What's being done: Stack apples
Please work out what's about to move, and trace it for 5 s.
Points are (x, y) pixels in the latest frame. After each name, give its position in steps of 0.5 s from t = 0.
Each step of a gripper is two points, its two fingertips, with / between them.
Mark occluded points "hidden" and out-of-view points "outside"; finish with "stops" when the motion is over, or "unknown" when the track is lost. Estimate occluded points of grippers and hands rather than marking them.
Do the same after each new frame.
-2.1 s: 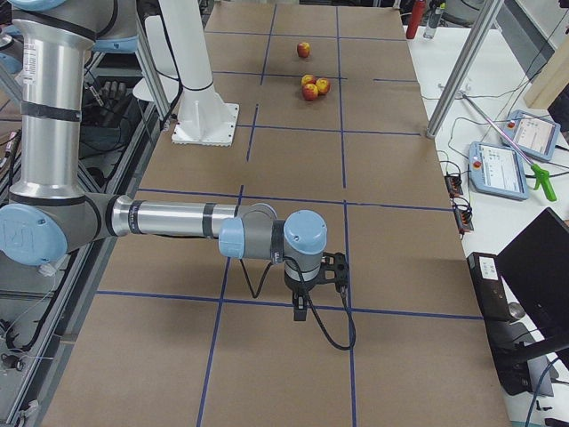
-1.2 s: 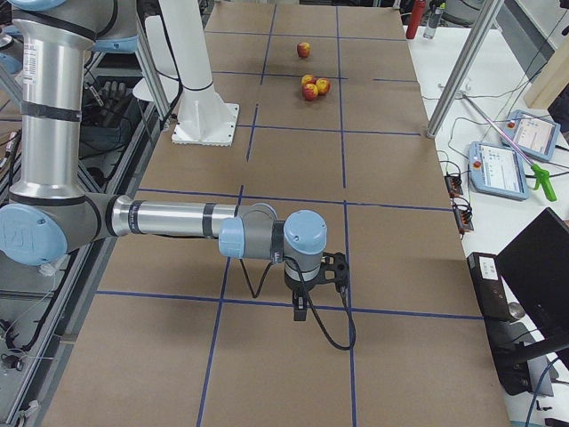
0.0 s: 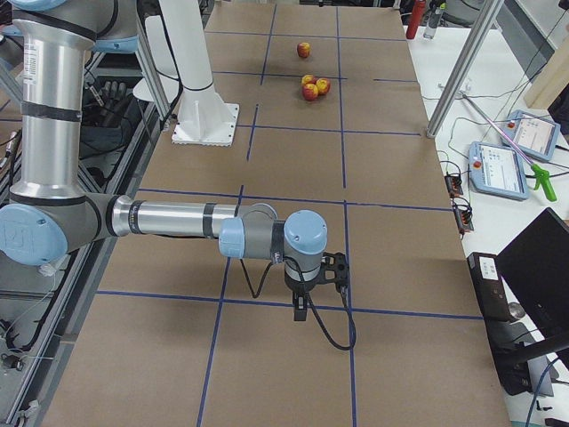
red-yellow apple: (303, 50) (303, 50) (303, 50) (303, 50) (303, 50) (303, 50) (308, 52) (313, 54) (319, 56) (316, 63) (314, 70)
right gripper: outside outside outside (307, 48)/(307, 41) (305, 50)/(306, 44) (304, 52)/(304, 46) (309, 54)/(307, 48) (316, 56)/(312, 50) (323, 58)/(317, 52) (320, 65)/(314, 59) (318, 72)/(311, 66)

